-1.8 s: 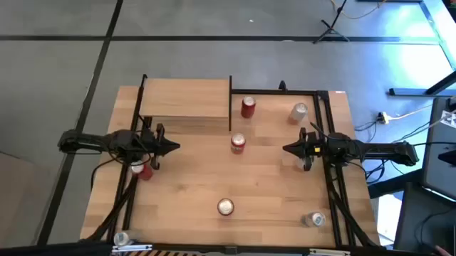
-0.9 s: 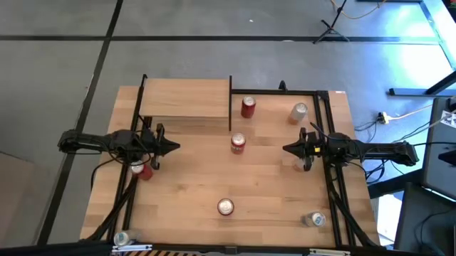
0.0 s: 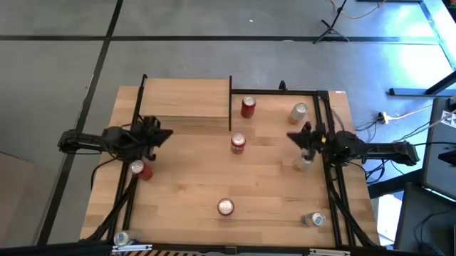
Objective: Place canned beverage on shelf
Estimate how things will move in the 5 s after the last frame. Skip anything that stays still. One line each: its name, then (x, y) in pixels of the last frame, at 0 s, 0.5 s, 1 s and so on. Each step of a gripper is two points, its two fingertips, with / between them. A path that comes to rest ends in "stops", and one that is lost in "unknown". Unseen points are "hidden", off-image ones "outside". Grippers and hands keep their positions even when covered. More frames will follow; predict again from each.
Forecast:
silver can with pink base: (298, 113) (298, 113) (298, 113) (298, 113) (298, 113) (298, 113) (298, 113) (297, 114) (289, 109) (271, 123) (261, 134)
robot's left gripper: (171, 130)/(171, 130) (163, 112)/(163, 112) (171, 103)/(171, 104) (169, 99)/(169, 99) (168, 98)/(169, 99) (168, 98)/(168, 98) (168, 98)/(168, 98) (168, 98)/(168, 98) (172, 102)/(173, 103) (181, 111)/(183, 117) (186, 116)/(188, 122)
robot's right gripper: (287, 132)/(287, 132) (297, 110)/(297, 110) (297, 98)/(297, 98) (293, 93)/(299, 91) (294, 97)/(309, 93) (294, 109)/(309, 104) (294, 111)/(309, 106) (293, 114)/(305, 110) (288, 107)/(297, 102) (268, 123)/(272, 114) (264, 137)/(266, 126)

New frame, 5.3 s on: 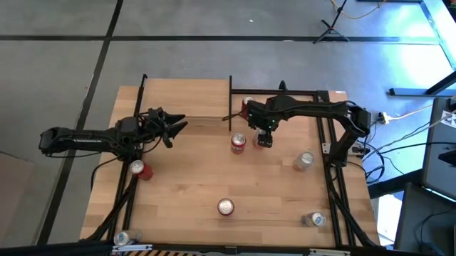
silver can with pink base: (260, 138) (260, 137) (260, 137) (260, 136) (260, 136) (261, 139) (262, 139) (263, 138) (262, 137) (255, 112) (230, 85)
robot's right gripper: (262, 139)/(264, 127) (263, 138)/(266, 123) (266, 128)/(272, 114) (264, 135)/(269, 123) (258, 136)/(263, 123) (256, 137)/(260, 124) (260, 138)/(264, 125) (261, 142)/(266, 129) (258, 141)/(261, 130) (251, 120)/(253, 107) (225, 81)/(228, 70)

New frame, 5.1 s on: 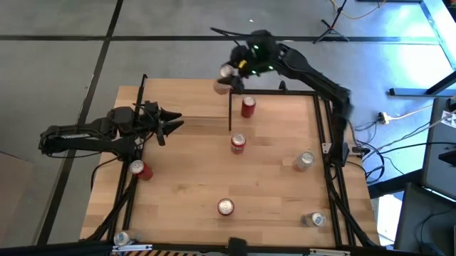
silver can with pink base: (224, 80) (221, 87) stops
silver can with pink base: (304, 161) (304, 161) (304, 161) (304, 161) (304, 161) (304, 161) (304, 161) (304, 161) (304, 161) (301, 162) (291, 165)
robot's left gripper: (182, 115)/(184, 122) (182, 114)/(184, 121) (181, 113)/(184, 120) (181, 113)/(184, 119) (182, 114)/(184, 120) (190, 121)/(192, 127) (193, 123)/(195, 129) stops
robot's right gripper: (219, 79)/(222, 68) (215, 88)/(217, 78) (215, 90)/(217, 79) (214, 86)/(218, 71) (241, 107)/(243, 90) (272, 130)/(274, 112) (300, 154)/(308, 139) (302, 163)/(316, 154) (298, 162)/(313, 155) (300, 163)/(309, 156) (284, 172)/(284, 160)

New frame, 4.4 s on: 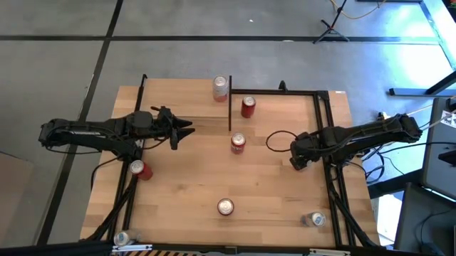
silver can with pink base: (304, 161) (293, 164) (282, 167) (277, 168) (277, 168) (276, 168) (277, 168) hidden hidden hidden hidden
robot's right gripper: (299, 163)/(310, 156) (286, 170)/(288, 159) (280, 174)/(275, 161) (280, 175)/(274, 160) (276, 173)/(272, 156) (286, 165)/(291, 148) (283, 168)/(297, 158) (274, 166)/(290, 161) (271, 168)/(288, 164) (273, 168)/(283, 162) (259, 179)/(260, 167)

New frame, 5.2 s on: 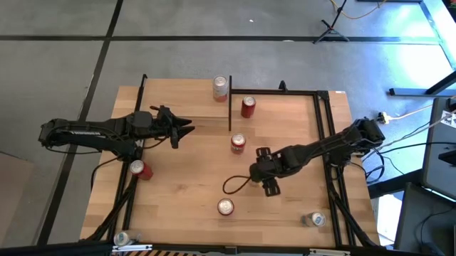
silver can with pink base: hidden hidden hidden hidden hidden hidden (229, 153) (218, 140) (214, 137) (213, 137) (212, 133)
robot's left gripper: (192, 122)/(195, 127) (192, 122)/(195, 127) (192, 122)/(195, 127) (192, 122)/(195, 127) (192, 122)/(195, 127) (192, 122)/(195, 128) (184, 126)/(184, 133) (188, 131)/(187, 139) (199, 136)/(198, 143) (201, 139)/(201, 140) (202, 136)/(202, 137)
robot's right gripper: (260, 181)/(257, 169) (259, 181)/(255, 166) (256, 178)/(261, 161) (254, 176)/(268, 166) (250, 178)/(264, 168) (252, 178)/(261, 170) (237, 163)/(243, 152) (223, 142)/(229, 131) (217, 139)/(223, 127) (215, 137)/(221, 125) (211, 131)/(217, 119)

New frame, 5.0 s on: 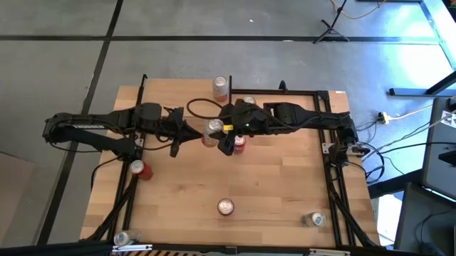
silver can with pink base: (212, 133) (215, 113) (217, 108) (218, 104) stops
robot's left gripper: (202, 136)/(202, 137) (187, 128)/(187, 129) (183, 123)/(183, 125) (183, 123)/(183, 124) (183, 125)/(183, 126) (183, 124)/(183, 125) (187, 121)/(187, 124) (189, 113)/(193, 122) (207, 136)/(207, 146) (218, 144)/(220, 154) (218, 148)/(220, 158)
robot's right gripper: (211, 131)/(217, 119) (215, 113)/(221, 101) (215, 101)/(221, 91) (216, 103)/(221, 92) (215, 105)/(221, 89) (224, 107)/(231, 91) (253, 104)/(261, 87) (259, 101)/(267, 88) (252, 136)/(253, 121) (248, 146)/(251, 132) (242, 144)/(246, 131)

